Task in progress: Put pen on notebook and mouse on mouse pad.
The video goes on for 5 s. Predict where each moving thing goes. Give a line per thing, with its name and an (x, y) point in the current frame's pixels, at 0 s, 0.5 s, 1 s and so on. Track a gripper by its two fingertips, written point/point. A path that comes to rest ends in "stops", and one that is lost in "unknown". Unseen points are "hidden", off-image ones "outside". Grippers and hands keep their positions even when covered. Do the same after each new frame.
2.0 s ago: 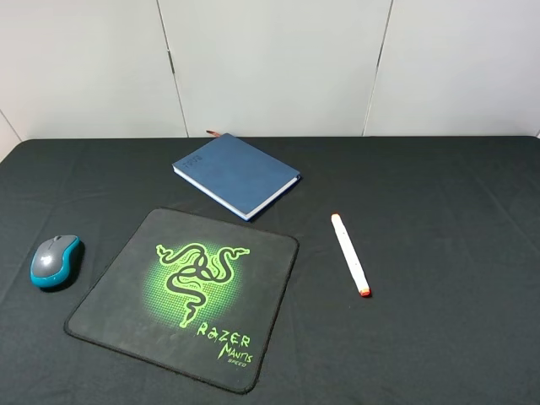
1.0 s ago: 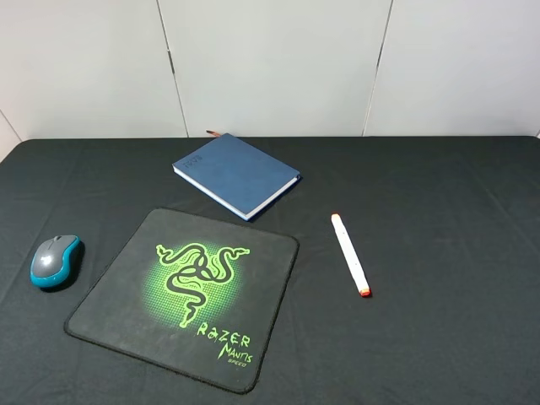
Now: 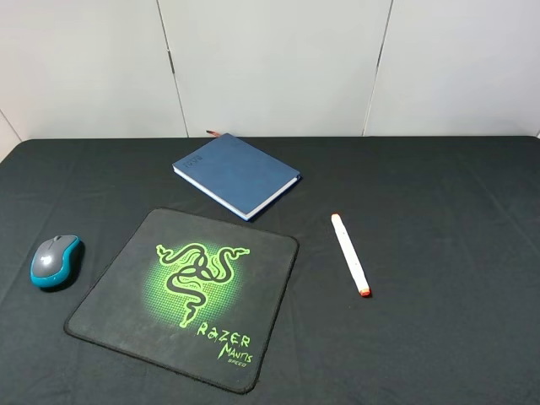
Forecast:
gray and teal mouse: (56, 262) (56, 262) (56, 262) (56, 262) (56, 262) (56, 262) (56, 262) (55, 261) (53, 261) (68, 248) (123, 248)
left gripper: outside outside outside (0, 210)/(36, 209) (0, 232)/(53, 230) (4, 266)/(77, 263) (17, 273)/(86, 268) (24, 274)/(83, 270) (28, 271)/(73, 268) (42, 258)/(88, 258) (98, 254)/(142, 262)

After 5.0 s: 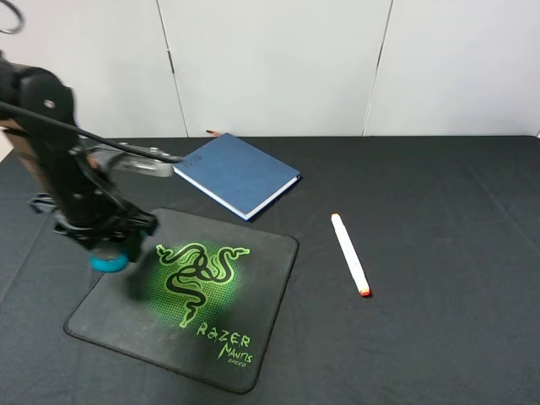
gray and teal mouse: (118, 246) (180, 280) (187, 281) stops
left gripper: (93, 251)/(137, 259) (156, 285)/(198, 296) (162, 286)/(208, 298) (147, 270)/(211, 293) (69, 235)/(149, 244) (0, 218)/(70, 212) outside outside outside outside outside

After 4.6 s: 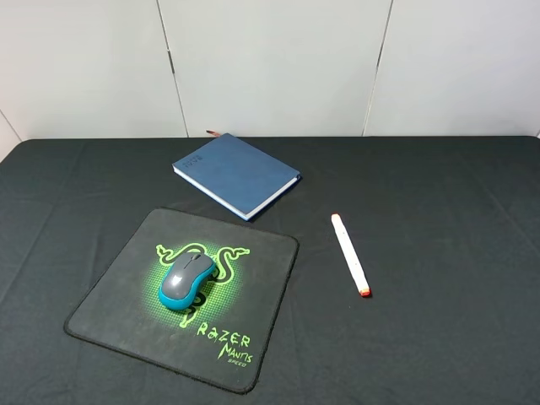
white pen with red ends: (351, 255) (351, 255) (351, 255) (351, 255) (351, 255) (351, 255) (352, 254) (359, 252) (357, 239) (326, 164) (269, 145)
right gripper: outside outside (463, 236)/(484, 209) (381, 239)/(418, 211) (330, 248)/(370, 224) (330, 256)/(370, 235) (337, 265)/(370, 247) (351, 257)/(363, 249) (349, 244)/(358, 234) (315, 166)/(324, 157) (259, 148)/(268, 140)

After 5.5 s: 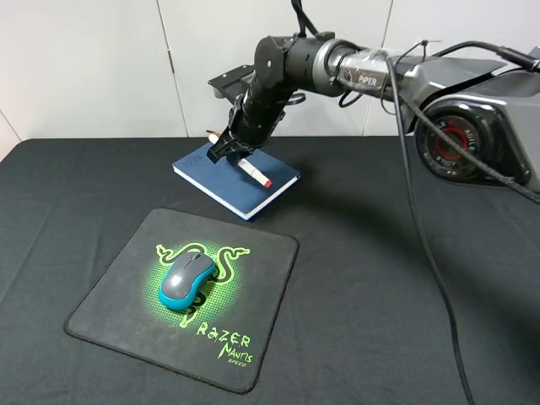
white pen with red ends: (240, 160) (238, 164) (238, 170) stops
right gripper: (233, 164)/(241, 155) (231, 169)/(240, 160) (227, 179)/(245, 164) (217, 188)/(252, 160) (220, 159)/(258, 134) (239, 114)/(284, 85) (255, 49)/(314, 22) (320, 103)/(384, 68) (408, 201)/(476, 156) outside outside

